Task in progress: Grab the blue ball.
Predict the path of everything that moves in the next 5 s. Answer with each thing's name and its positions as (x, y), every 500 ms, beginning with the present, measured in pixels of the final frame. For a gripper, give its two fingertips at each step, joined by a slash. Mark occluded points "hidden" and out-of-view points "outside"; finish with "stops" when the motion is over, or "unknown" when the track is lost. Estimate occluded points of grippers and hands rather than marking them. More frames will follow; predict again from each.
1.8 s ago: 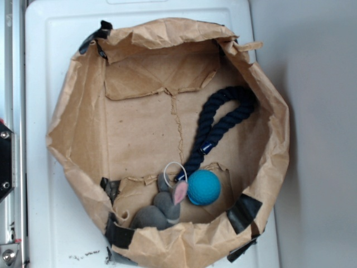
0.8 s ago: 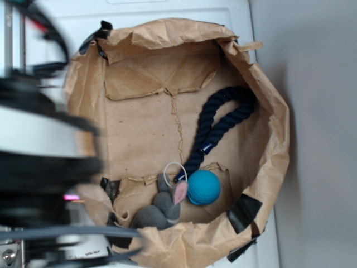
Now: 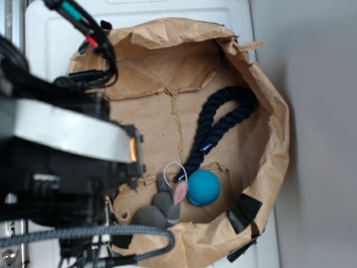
black robot gripper: (102, 123)/(102, 193) (194, 153)/(189, 218) (206, 154)/(199, 218) (195, 136)/(192, 200) (174, 146)/(168, 207) (154, 155)/(146, 214) (144, 157)/(137, 215) (142, 156)/(135, 214) (139, 154)/(133, 214) (136, 152)/(131, 213) (134, 154)/(129, 215)

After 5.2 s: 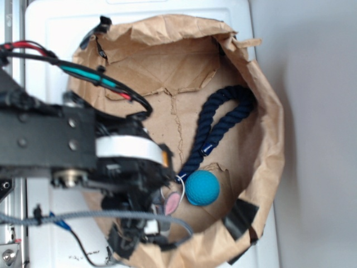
blue ball: (201, 188) hidden hidden hidden hidden (202, 198) (202, 190) stops
black robot gripper: (134, 156)/(129, 218) (186, 171)/(185, 226) (209, 176)/(206, 226) (228, 181)/(223, 226) (237, 165)/(234, 215) (204, 147)/(204, 209) (120, 117)/(120, 193) (159, 124)/(169, 190) (198, 131)/(218, 187) (207, 136)/(216, 196) (212, 142)/(213, 204)

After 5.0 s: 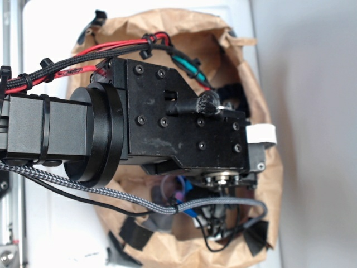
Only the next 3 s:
blue ball: (202, 190) hidden hidden hidden hidden hidden (176, 183)
black robot gripper: (212, 142)/(213, 204) (206, 150)/(207, 211) (198, 162)/(201, 218) (207, 167)/(210, 215) (228, 176)/(228, 209) (216, 169)/(216, 203) (177, 165)/(177, 201)

